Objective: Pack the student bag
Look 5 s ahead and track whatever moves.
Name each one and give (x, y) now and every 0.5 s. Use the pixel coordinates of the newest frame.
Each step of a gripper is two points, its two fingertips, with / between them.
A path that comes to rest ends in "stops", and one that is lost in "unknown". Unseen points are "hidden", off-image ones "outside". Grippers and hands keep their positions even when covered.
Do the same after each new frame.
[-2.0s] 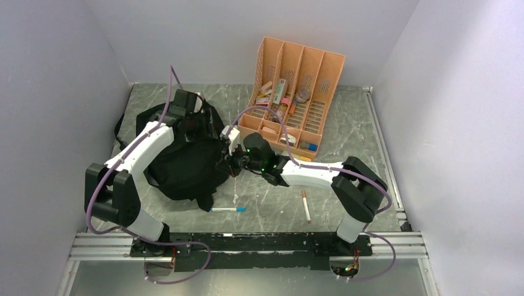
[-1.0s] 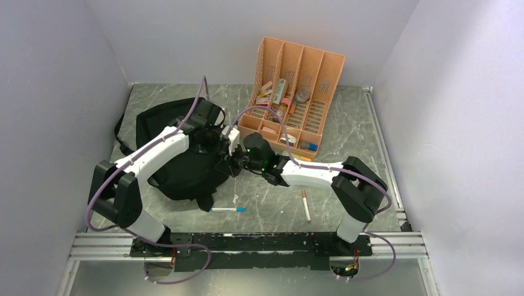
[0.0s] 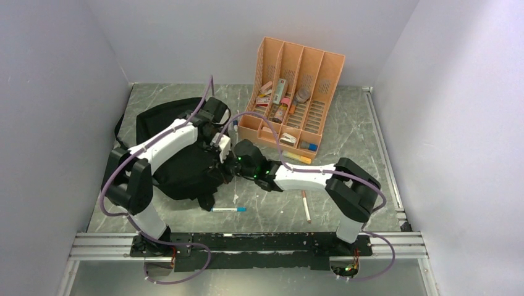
black backpack: (182, 151) (182, 150) (182, 150) (182, 150) (183, 151) (191, 151) stops
robot's left gripper: (223, 155)/(223, 155) (223, 153)/(223, 153) (212, 143)/(225, 142) (211, 160)/(224, 163) (217, 169)/(217, 169) (238, 161)/(238, 161) (244, 159)/(244, 159) (237, 151)/(247, 152) (189, 143)/(202, 138) (175, 171)/(188, 162) (187, 191)/(195, 177)
robot's right gripper: (207, 174)/(207, 173) (186, 187)/(186, 187) (187, 191)/(187, 190) (192, 190)/(192, 189) (199, 188)/(199, 188) (219, 183)/(220, 182) (199, 180)/(199, 180) (186, 187)/(186, 186) (192, 183)/(192, 183) (197, 174)/(197, 174) (199, 176)/(199, 176)

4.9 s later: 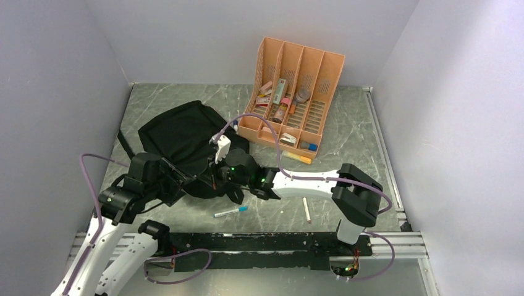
robot's left gripper: (186, 191)/(194, 177) (195, 185)/(201, 171) (201, 181)/(204, 172) (203, 178)/(203, 177) (203, 178)/(203, 178) (204, 180)/(204, 180) (205, 181)/(205, 180) stops
robot's right gripper: (199, 175)/(199, 175) (199, 179)/(199, 179) (198, 180)/(198, 180) (198, 183)/(199, 181) (203, 172)/(209, 167) (219, 171)/(228, 165) (226, 180)/(230, 160) (219, 191)/(216, 171) (216, 182)/(216, 181) stops

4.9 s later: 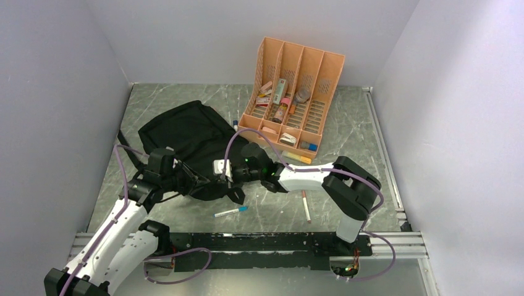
white marker with light blue cap: (231, 211) (231, 211) (231, 211) (231, 211) (231, 211) (231, 211) (231, 211) (231, 213) (229, 218) (227, 224) (225, 228)
robot's left gripper: (208, 182)/(209, 180) (208, 182)/(209, 180) (208, 182)/(209, 180) (210, 181)/(210, 181) (208, 178)/(208, 178) (195, 175)/(195, 175) (179, 169)/(179, 169) (160, 166)/(160, 166) (150, 163)/(154, 159) (141, 159)/(156, 143) (131, 158)/(148, 140)
robot's right gripper: (215, 181)/(215, 181) (215, 182)/(215, 181) (215, 182)/(215, 181) (215, 182)/(215, 181) (215, 181)/(215, 181) (215, 176)/(215, 176) (216, 179)/(216, 179) (215, 185)/(215, 184) (214, 187)/(214, 187) (208, 192)/(208, 191) (180, 191)/(180, 189)

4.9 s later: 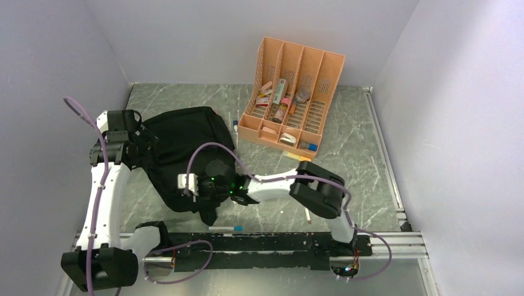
robot's left gripper: (133, 160)/(150, 142) (131, 158)/(149, 141) (144, 155)/(163, 140) (150, 163)/(170, 149) (158, 163)/(175, 151) (170, 150)/(185, 142) (198, 137)/(210, 134) (202, 138)/(214, 136) (207, 139)/(217, 139) (207, 142)/(215, 142) (212, 143)/(212, 143)
robot's right gripper: (183, 192)/(183, 191) (182, 192)/(183, 176) (207, 161)/(218, 148) (233, 147)/(247, 144) (223, 163)/(234, 159) (229, 170)/(236, 167) stops

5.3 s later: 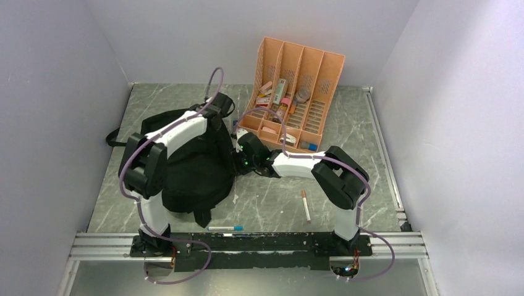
robot's left gripper: (206, 139)/(206, 139) (177, 141)/(177, 141) (155, 148)/(155, 148) (132, 156)/(132, 156) (132, 151)/(137, 147) (156, 148)/(166, 141) (162, 149)/(171, 143) (162, 149)/(170, 143) (168, 157)/(176, 151) (168, 158)/(176, 152) (171, 150)/(178, 145)
robot's right gripper: (231, 170)/(236, 168) (232, 170)/(236, 168) (233, 168)/(237, 166) (236, 167)/(240, 166) (236, 164)/(242, 161) (217, 145)/(227, 140) (190, 151)/(197, 137) (185, 153)/(188, 137) (178, 131)/(184, 116) (188, 153)/(189, 138) (190, 158)/(191, 143)

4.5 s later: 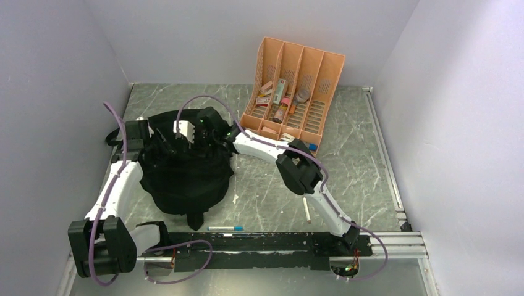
robot's left gripper: (168, 157)/(175, 151) (171, 151)/(178, 146) (173, 164)/(179, 158) (172, 164)/(178, 158) (171, 164)/(178, 159) (171, 164)/(178, 159) (171, 164)/(178, 159) (172, 165)/(178, 159) (172, 164)/(178, 159) (169, 149)/(173, 145) (162, 138)/(170, 133)
robot's right gripper: (188, 154)/(189, 140) (190, 158)/(191, 143) (190, 154)/(193, 139) (190, 151)/(194, 136) (188, 143)/(193, 127) (188, 149)/(192, 132) (189, 152)/(193, 136) (188, 140)/(191, 134) (186, 136)/(186, 136) stops

